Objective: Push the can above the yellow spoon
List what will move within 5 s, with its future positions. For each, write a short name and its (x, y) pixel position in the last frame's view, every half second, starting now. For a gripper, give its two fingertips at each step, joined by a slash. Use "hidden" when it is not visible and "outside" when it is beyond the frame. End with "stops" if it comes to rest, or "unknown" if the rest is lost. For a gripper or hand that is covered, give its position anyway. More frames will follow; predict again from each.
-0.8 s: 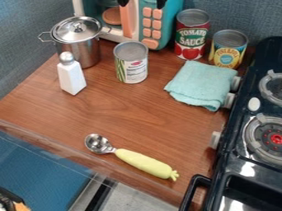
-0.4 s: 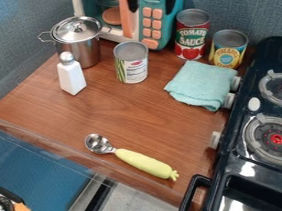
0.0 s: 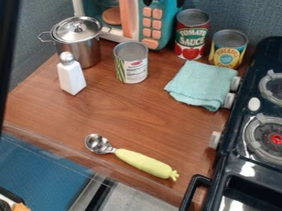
green bean can: (131, 62) (131, 62) (131, 62) (131, 62) (131, 62) (131, 62) (130, 62) (130, 64) (129, 67) (124, 76) (115, 88)
black robot gripper: (147, 6)/(179, 8) (132, 21)/(159, 25) (120, 32)/(144, 39) (122, 34)/(147, 38) (126, 34)/(151, 37) (124, 35)/(149, 39) (122, 45)/(149, 49) (120, 52)/(148, 56) (118, 54)/(147, 60) (114, 61)/(143, 67) (106, 73)/(136, 79)

